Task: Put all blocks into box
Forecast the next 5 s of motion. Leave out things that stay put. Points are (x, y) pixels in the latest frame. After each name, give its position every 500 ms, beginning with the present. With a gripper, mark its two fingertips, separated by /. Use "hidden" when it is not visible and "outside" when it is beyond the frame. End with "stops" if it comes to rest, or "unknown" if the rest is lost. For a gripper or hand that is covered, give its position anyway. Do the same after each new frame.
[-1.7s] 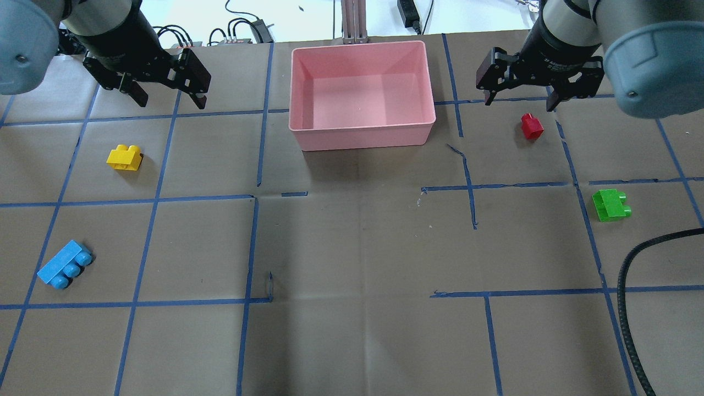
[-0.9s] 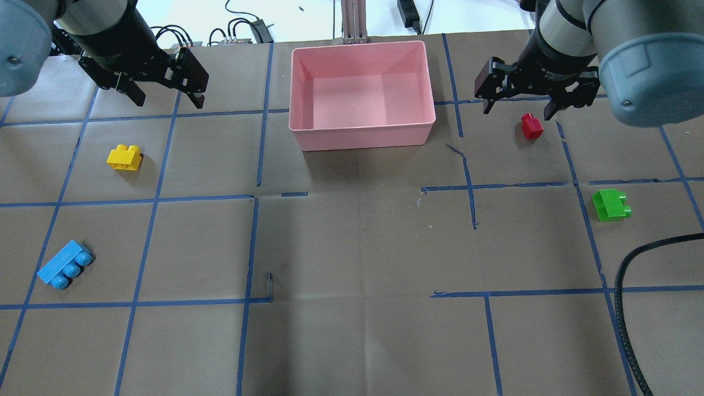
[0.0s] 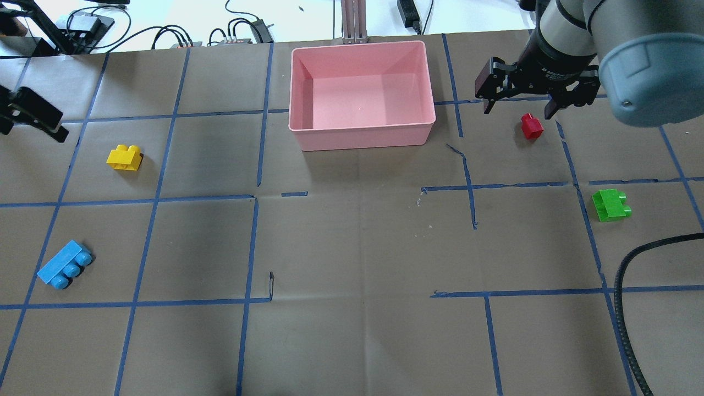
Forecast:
robot's left gripper: (15, 131)/(66, 139) outside outside outside/(10, 254) (29, 237)/(47, 266) (49, 237)/(68, 264) (62, 244)/(82, 269) (59, 250)/(79, 275) (63, 254)/(82, 279) (67, 255)/(86, 279) (70, 258)/(83, 275)
robot's right gripper: (488, 109)/(544, 115) (493, 110)/(548, 115) (577, 102)/(634, 104) (625, 139)/(679, 141) (611, 170)/(659, 168) (601, 183)/(644, 176) (604, 190)/(645, 183) (597, 203)/(637, 198) (594, 208)/(633, 203) (595, 209)/(633, 205) (599, 209)/(624, 206)

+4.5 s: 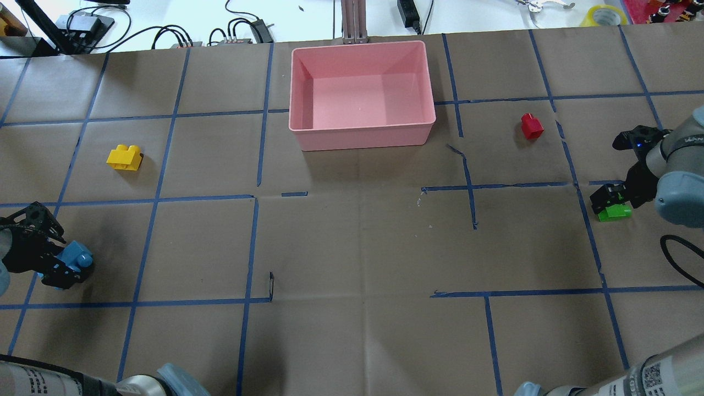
blue block: (66, 264) (69, 266) (61, 262) (38, 201) (27, 138) (91, 99) (164, 72) (230, 64) (264, 66) (294, 72) (318, 93)
green block: (612, 205) (614, 205) (623, 200) (623, 154) (613, 107) (537, 79) (455, 68) (398, 74) (390, 100) (392, 114) (392, 114)
robot's left gripper: (67, 255)/(86, 279) (70, 258)/(83, 274) (65, 255)/(78, 271) (26, 211)/(41, 228) (25, 131)/(44, 145) (80, 96)/(103, 105) (162, 61)/(187, 62) (222, 62)/(247, 57) (255, 65)/(280, 57) (277, 70)/(302, 61) (307, 78)/(331, 68)
robot's right gripper: (595, 209)/(633, 205) (599, 209)/(625, 206) (607, 204)/(633, 200) (627, 168)/(656, 166) (596, 109)/(626, 110) (524, 75)/(550, 80) (436, 62)/(460, 69) (382, 73)/(405, 83) (370, 61)/(404, 77) (405, 49)/(441, 64) (481, 60)/(522, 65)

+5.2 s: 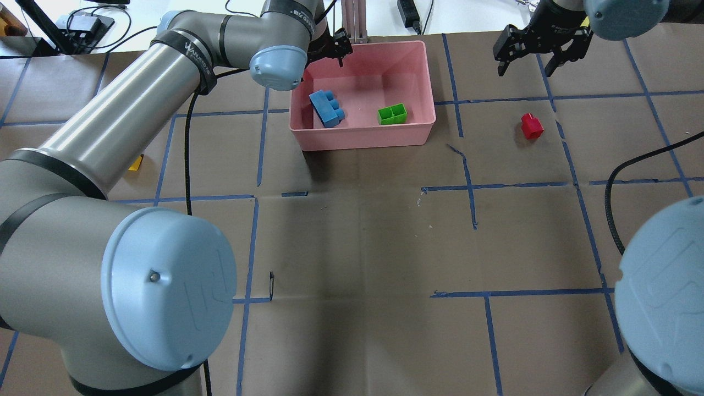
red block: (531, 126) (531, 126) (531, 126) (531, 126) (531, 126) (531, 126) (532, 125) (546, 100) (516, 74) (460, 71) (389, 83)
robot's left gripper: (303, 77)/(335, 65) (254, 57)/(292, 48) (158, 51)/(198, 49) (91, 74)/(129, 76) (66, 95)/(102, 98) (52, 92)/(92, 88) (53, 100)/(91, 81) (79, 129)/(104, 99) (108, 159)/(124, 130) (113, 173)/(128, 142) (114, 174)/(129, 144)
robot's right gripper: (500, 72)/(543, 74) (518, 89)/(559, 85) (518, 119)/(555, 112) (520, 132)/(555, 124) (517, 134)/(551, 127) (519, 133)/(546, 127) (525, 131)/(538, 128) (537, 106)/(551, 103) (518, 79)/(532, 80) (443, 66)/(458, 71) (377, 89)/(391, 94)

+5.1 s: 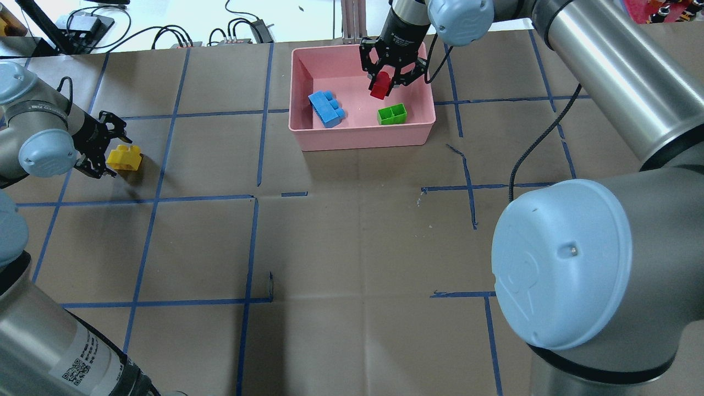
red block: (381, 85) (361, 85) (350, 108) stops
yellow block: (124, 158) (125, 158) (126, 156) (129, 154) (124, 148) (122, 134) (151, 104) (180, 74) (219, 52) (280, 48) (320, 67)
robot's left gripper: (114, 174)/(128, 144) (116, 171)/(129, 142) (123, 170)/(135, 143) (128, 167)/(137, 145) (125, 164)/(133, 142) (119, 148)/(127, 125) (138, 109)/(150, 85) (163, 76)/(181, 54) (212, 61)/(238, 48) (267, 51)/(294, 46) (310, 54)/(339, 51)
robot's right gripper: (373, 88)/(387, 93) (355, 74)/(369, 80) (346, 62)/(382, 77) (378, 57)/(418, 62) (402, 68)/(447, 68) (422, 110)/(472, 109) (430, 131)/(482, 128) (447, 146)/(504, 142) stops

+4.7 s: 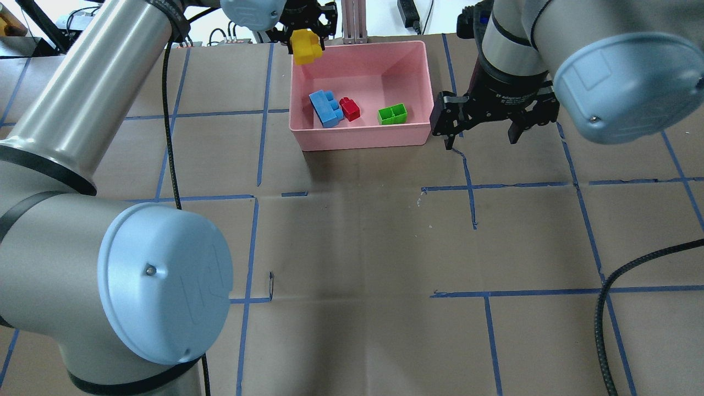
yellow block: (306, 46) (330, 82) (357, 78) (370, 76) stops
robot's left gripper: (291, 51)/(319, 48) (312, 55)/(346, 52) (298, 45)/(339, 40) (218, 33)/(261, 23) (168, 62)/(215, 53) (201, 100)/(252, 94) (174, 101)/(229, 100) (148, 103)/(203, 104) stops

